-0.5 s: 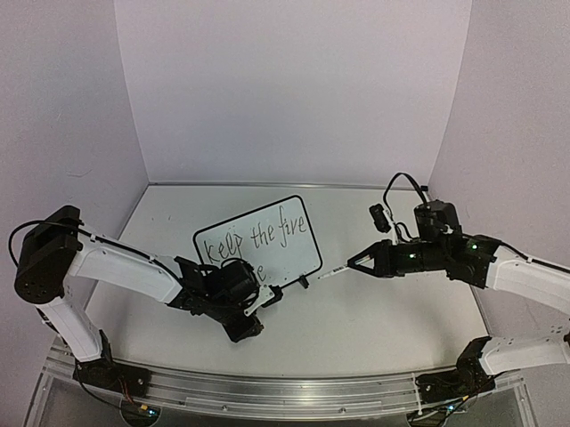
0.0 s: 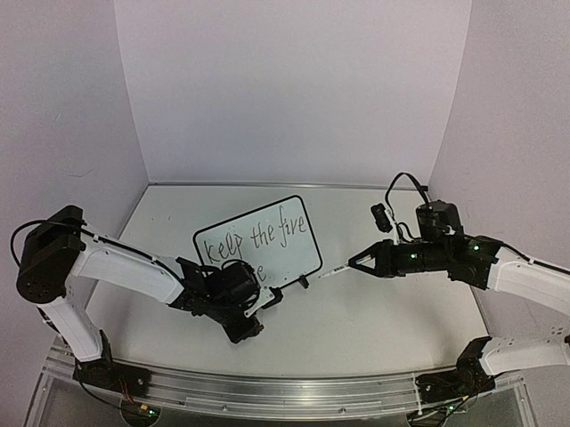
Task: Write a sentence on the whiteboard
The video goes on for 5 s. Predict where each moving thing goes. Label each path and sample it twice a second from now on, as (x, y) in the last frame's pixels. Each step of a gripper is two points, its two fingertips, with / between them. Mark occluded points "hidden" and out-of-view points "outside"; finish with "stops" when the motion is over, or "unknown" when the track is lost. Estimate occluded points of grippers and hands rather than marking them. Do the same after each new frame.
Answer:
white marker pen: (346, 268) (346, 267) (346, 266) (337, 272) (326, 279) (317, 287) (313, 291) (311, 294) stops
red marker cap: (257, 329) (257, 330) (257, 330) (263, 326) (270, 321) (276, 317) stops
left gripper: (259, 333)/(262, 326) (257, 333)/(260, 326) (256, 334)/(258, 326) (261, 330)/(262, 324) (268, 327)/(267, 320) (272, 323)/(270, 317) stops
right gripper: (348, 265)/(349, 261) (349, 264)/(350, 260) (349, 263)/(350, 259) (341, 269)/(341, 265) (331, 276)/(330, 272) (323, 284)/(322, 279) (319, 288)/(317, 283) (317, 290)/(315, 285) stops

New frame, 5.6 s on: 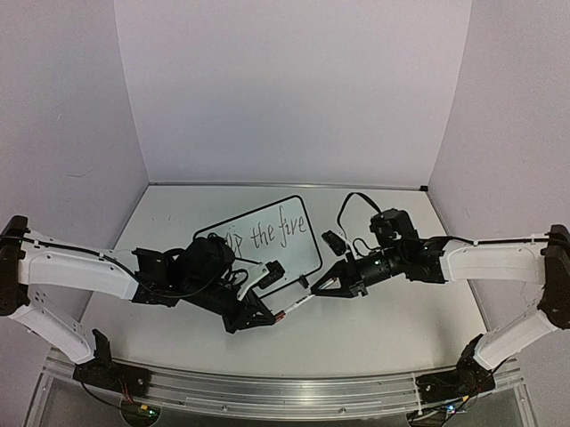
white marker pen: (306, 297) (301, 298) (298, 299) (295, 296) (292, 292) (337, 238) (357, 224) (343, 237) (336, 246) stops
red marker cap: (279, 316) (281, 314) (278, 314) (276, 311) (273, 306) (315, 246) (343, 230) (329, 237) (322, 238) stops
left gripper: (275, 323)/(273, 316) (279, 320)/(276, 314) (276, 320)/(273, 314) (273, 317)/(270, 311) (271, 312)/(268, 305) (264, 247)/(250, 230) (204, 186)/(201, 180) (172, 204)/(167, 196) (157, 213)/(148, 201) (146, 222)/(136, 207) (136, 239)/(127, 219)
right gripper: (312, 294)/(311, 288) (305, 294)/(304, 290) (300, 295)/(298, 290) (296, 292)/(294, 287) (293, 289)/(291, 284) (343, 236)/(342, 231) (361, 223)/(359, 219) (354, 228)/(353, 223) (367, 239)/(362, 232) (395, 252)/(392, 238) (424, 271)/(426, 250)

